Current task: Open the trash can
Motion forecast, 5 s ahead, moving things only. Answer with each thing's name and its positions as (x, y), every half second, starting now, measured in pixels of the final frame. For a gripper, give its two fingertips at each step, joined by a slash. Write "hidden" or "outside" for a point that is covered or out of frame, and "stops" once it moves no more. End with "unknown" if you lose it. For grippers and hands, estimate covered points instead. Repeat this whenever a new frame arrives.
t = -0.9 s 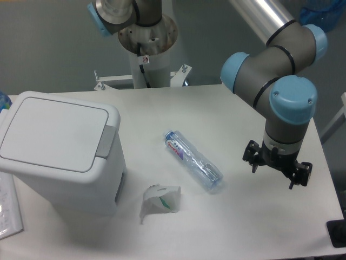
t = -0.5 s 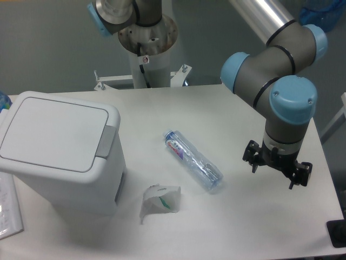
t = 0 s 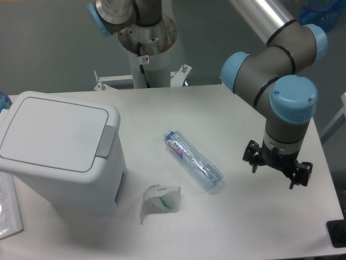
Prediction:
white trash can lid: (54, 134) (54, 134) (54, 134) (54, 134) (54, 134) (54, 134) (54, 134) (54, 134) (54, 134) (49, 130) (13, 107)
gripper: (291, 185)/(257, 170) (288, 185)/(253, 171) (282, 189)/(245, 181) (267, 186)/(227, 181) (215, 180)/(173, 172) (159, 161)/(118, 148) (148, 160)/(108, 147) stops

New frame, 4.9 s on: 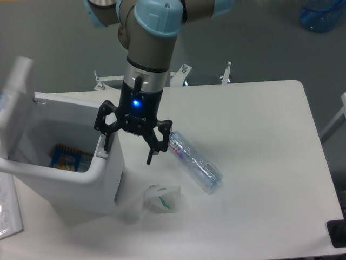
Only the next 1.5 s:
gripper: (148, 161)/(110, 149) (148, 160)/(109, 148) (163, 165)/(121, 154) (243, 187)/(206, 182)

